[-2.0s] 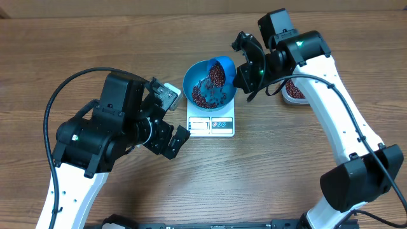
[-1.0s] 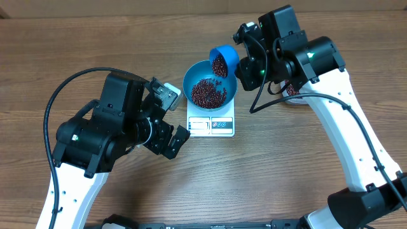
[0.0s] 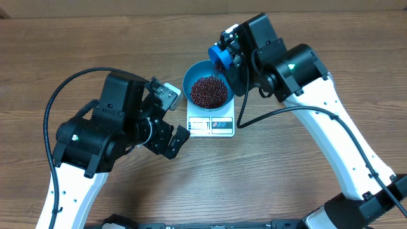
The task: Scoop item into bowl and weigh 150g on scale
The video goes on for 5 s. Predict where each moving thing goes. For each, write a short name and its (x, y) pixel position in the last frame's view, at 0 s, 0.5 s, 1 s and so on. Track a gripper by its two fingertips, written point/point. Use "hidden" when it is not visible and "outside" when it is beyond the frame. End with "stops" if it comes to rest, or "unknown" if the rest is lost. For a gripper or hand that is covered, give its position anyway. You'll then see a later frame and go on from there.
blue measuring scoop: (221, 58) (217, 62) hidden hidden hidden (320, 83) (312, 87) (301, 93) hidden hidden (298, 86)
robot's right gripper: (235, 73)/(236, 73) (232, 76)/(232, 76) (228, 78)/(228, 78) (229, 79)/(229, 79) (279, 59)/(279, 59) (336, 73)/(336, 73) (317, 89)/(317, 89) (302, 91)/(302, 91) (290, 94)/(290, 94) (289, 95)/(290, 95) (297, 94)/(297, 95)

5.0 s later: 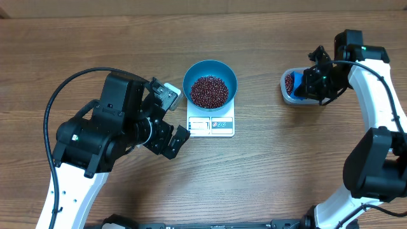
blue measuring scoop: (298, 86) (303, 87) (308, 85) (290, 77) (255, 64) (217, 56) (218, 56) (215, 61) stops
robot's right gripper: (297, 94)/(297, 95) (307, 95)/(307, 95) (319, 95)/(319, 95) (314, 90)/(314, 90) (263, 82)/(263, 82) (239, 66)/(239, 66) (239, 66)/(239, 66) (238, 71)/(238, 71) (239, 71)/(239, 71) (239, 67)/(239, 67) (240, 67)/(240, 67)

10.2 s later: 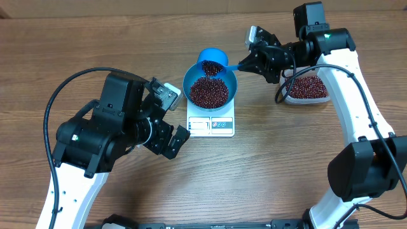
blue measuring scoop: (215, 63) (215, 63) (215, 63) (215, 64) (215, 65) (215, 65) (215, 64) (215, 65) (215, 65) (215, 67) (216, 71)

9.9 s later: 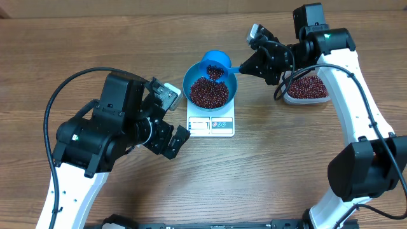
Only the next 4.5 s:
blue measuring scoop: (218, 66) (218, 66) (218, 66) (217, 66) (217, 67) (217, 67) (217, 67) (224, 57) (236, 39) (307, 44)
robot's right gripper: (242, 69)/(242, 68) (242, 68)/(242, 68) (242, 68)/(242, 68) (242, 67)/(242, 67) (242, 69)/(242, 69) (242, 69)/(242, 69) (242, 69)/(242, 69) (241, 68)/(241, 68) (250, 50)/(250, 50) (339, 47)/(339, 47)

